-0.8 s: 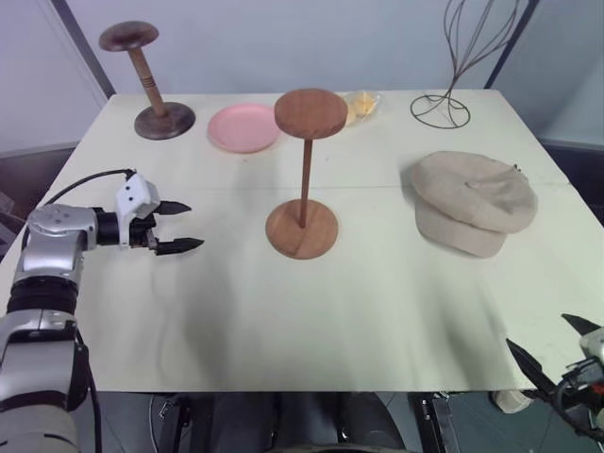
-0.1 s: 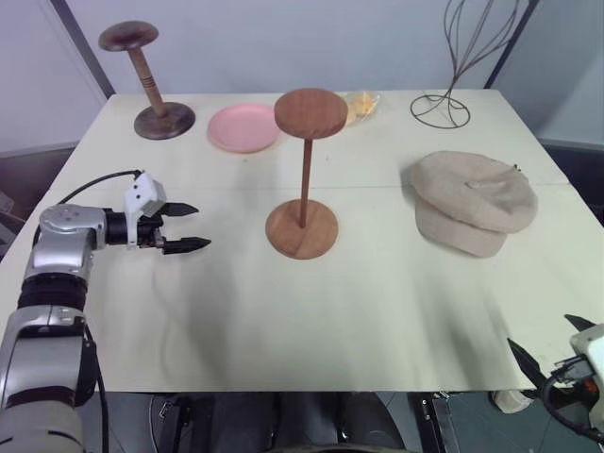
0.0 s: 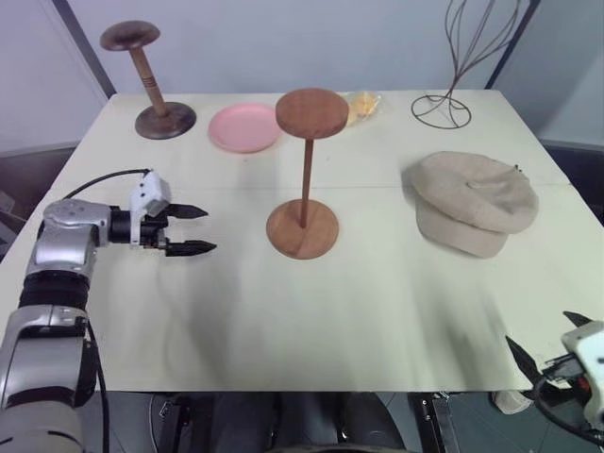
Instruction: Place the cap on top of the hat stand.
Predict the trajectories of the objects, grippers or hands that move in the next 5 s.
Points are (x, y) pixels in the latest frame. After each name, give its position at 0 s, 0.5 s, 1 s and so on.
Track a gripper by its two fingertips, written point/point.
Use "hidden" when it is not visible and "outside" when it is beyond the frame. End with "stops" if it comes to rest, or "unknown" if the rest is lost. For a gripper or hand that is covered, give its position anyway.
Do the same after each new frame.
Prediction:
beige cap: (473, 200) (472, 198) (471, 196) (465, 192) (490, 75) (301, 111) (301, 135) (298, 136) (310, 138) (320, 139) (324, 139)
left gripper: (209, 213)/(217, 245) (247, 220)/(243, 259) (286, 226)/(269, 272) (286, 220)/(272, 264) (257, 191)/(253, 227) (235, 171)/(236, 198) (178, 153)/(179, 178) (175, 139)/(176, 167) (237, 169)/(230, 219) (293, 191)/(283, 251) (336, 195)/(330, 243)
right gripper: (505, 335)/(563, 311) (484, 282)/(532, 260) (462, 228)/(501, 209) (461, 219)/(474, 209) (518, 123)/(529, 107) (367, 147)/(366, 121) (360, 179)/(357, 155) (344, 193)/(367, 138) (401, 237)/(438, 181) (456, 263)/(501, 203) (489, 263)/(532, 197)

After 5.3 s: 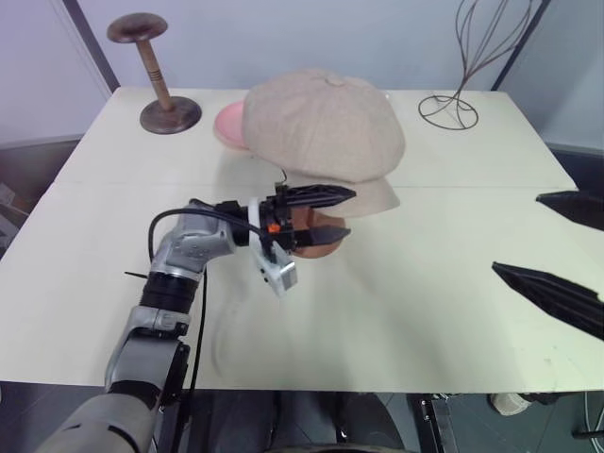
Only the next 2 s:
left gripper: (357, 193)/(351, 230) (332, 193)/(327, 213) (309, 190)/(301, 205) (285, 177)/(298, 218) (212, 177)/(226, 220)
right gripper: (492, 265)/(535, 198) (493, 266)/(537, 197) (495, 265)/(540, 194) (501, 267)/(544, 201) (523, 278)/(563, 223)

